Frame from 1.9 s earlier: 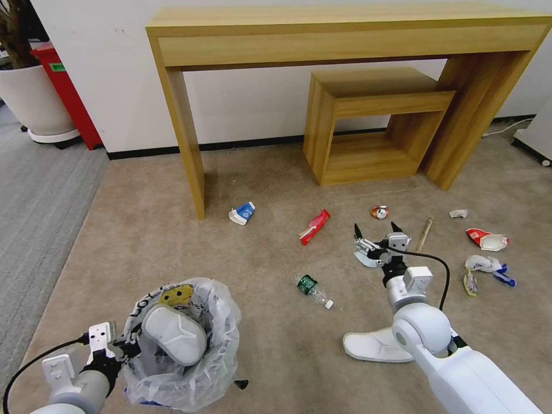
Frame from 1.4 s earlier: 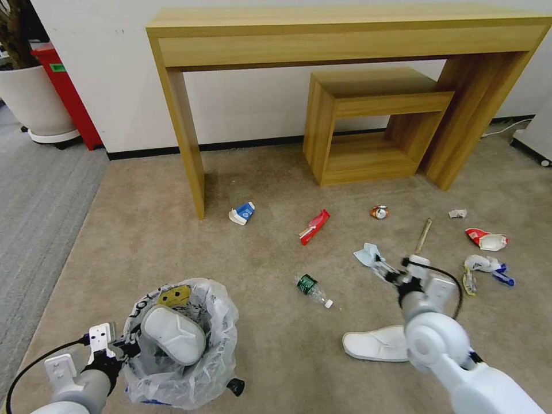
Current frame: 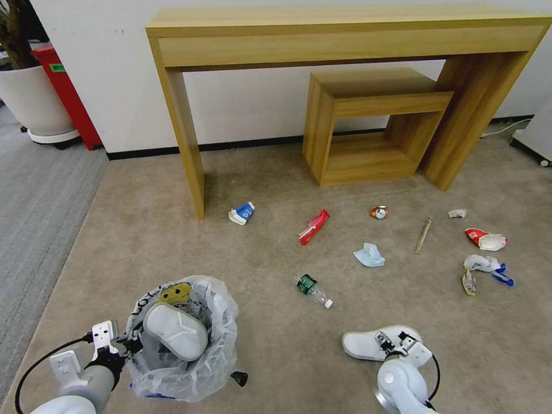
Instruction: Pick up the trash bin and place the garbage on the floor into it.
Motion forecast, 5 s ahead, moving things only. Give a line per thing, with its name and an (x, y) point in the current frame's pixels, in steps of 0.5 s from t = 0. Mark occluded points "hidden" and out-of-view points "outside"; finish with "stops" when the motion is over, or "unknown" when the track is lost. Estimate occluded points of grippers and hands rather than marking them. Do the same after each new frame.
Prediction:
trash bin with plastic liner: (182, 340) (185, 339) (185, 338) (186, 339) (187, 340) (192, 341) (192, 339) (193, 336) (194, 333) stops
white slipper: (383, 343) (381, 341) (378, 339) (366, 289) (352, 227) (272, 195) (221, 216) (188, 263) (184, 286) (183, 293) (200, 321)
robot's right gripper: (396, 348) (388, 341) (388, 340) (387, 329) (360, 227) (285, 194) (239, 217) (201, 262) (200, 284) (194, 288) (197, 275)

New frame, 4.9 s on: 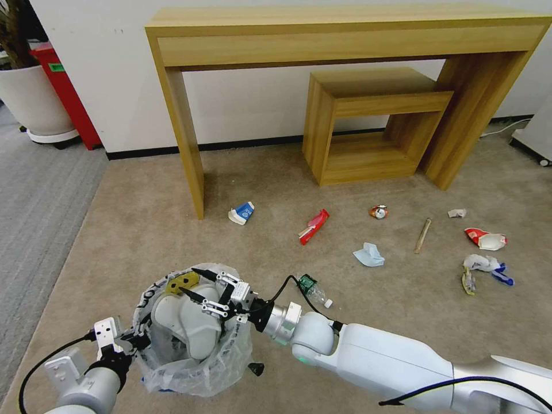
plastic bottle with green label: (313, 291) (313, 291) (313, 291) (313, 291) (313, 291) (313, 296) (313, 301) (314, 309) (315, 313) stops
light blue face mask: (369, 255) (369, 255) (369, 255) (369, 255) (369, 255) (371, 260) (372, 264) (373, 270) stops
robot's right gripper: (196, 282) (252, 209) (354, 176) (397, 194) (408, 213) (405, 221) (400, 220) (397, 220) (371, 253) (351, 295) (362, 324)

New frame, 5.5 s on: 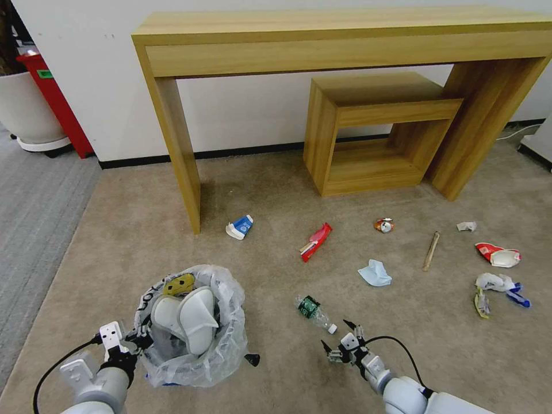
plastic bottle with green label: (315, 313) (315, 313) (315, 313) (314, 306) (291, 255) (230, 256) (166, 264) (178, 296) (190, 328) (197, 348) (195, 347)
robot's right gripper: (336, 334) (336, 330) (328, 331) (328, 330) (304, 276) (227, 245) (203, 293) (206, 322) (207, 323) (226, 260) (313, 186)

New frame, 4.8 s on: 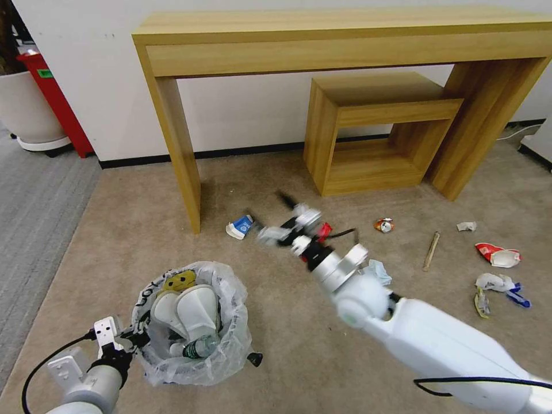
light blue face mask: (374, 273) (374, 273) (374, 273) (374, 273) (375, 275) (379, 287) (385, 307) (391, 324) stops
robot's right gripper: (275, 202) (362, 183) (402, 198) (403, 205) (399, 205) (398, 204) (396, 206) (395, 207) (392, 207) (389, 214) (390, 226)

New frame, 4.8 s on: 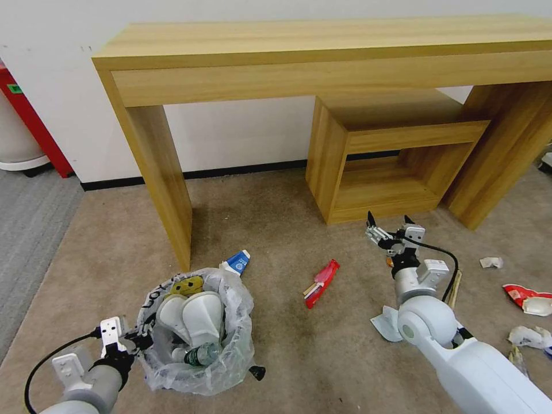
light blue face mask: (391, 324) (391, 324) (391, 324) (391, 324) (391, 324) (390, 319) (365, 287) (292, 230) (243, 269) (211, 300) (204, 318)
robot's right gripper: (389, 221) (389, 266) (415, 318) (406, 323) (396, 327) (395, 324) (375, 286) (300, 225) (256, 250) (226, 309) (221, 319)

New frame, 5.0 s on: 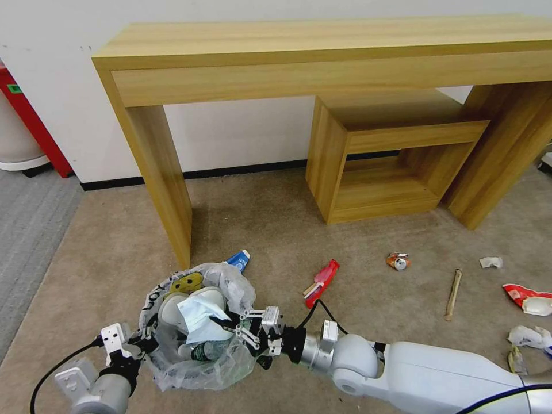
trash bin with plastic liner: (199, 327) (199, 328) (198, 329) (191, 333) (191, 333) (190, 334) stops
white slipper: (205, 317) (205, 317) (204, 318) (198, 323) (197, 323) (196, 323) stops
plastic bottle with green label: (204, 350) (204, 350) (202, 351) (195, 355) (194, 356) (193, 356) stops
light blue face mask: (204, 318) (185, 345) (181, 347) (175, 351) (174, 351) (173, 351) (172, 351) stops
robot's left gripper: (151, 322) (151, 323) (150, 323) (143, 327) (141, 328) (143, 327) (142, 326) (141, 328) stops
robot's right gripper: (221, 319) (224, 313) (266, 245) (317, 219) (353, 214) (370, 220) (361, 222) (355, 224) stops

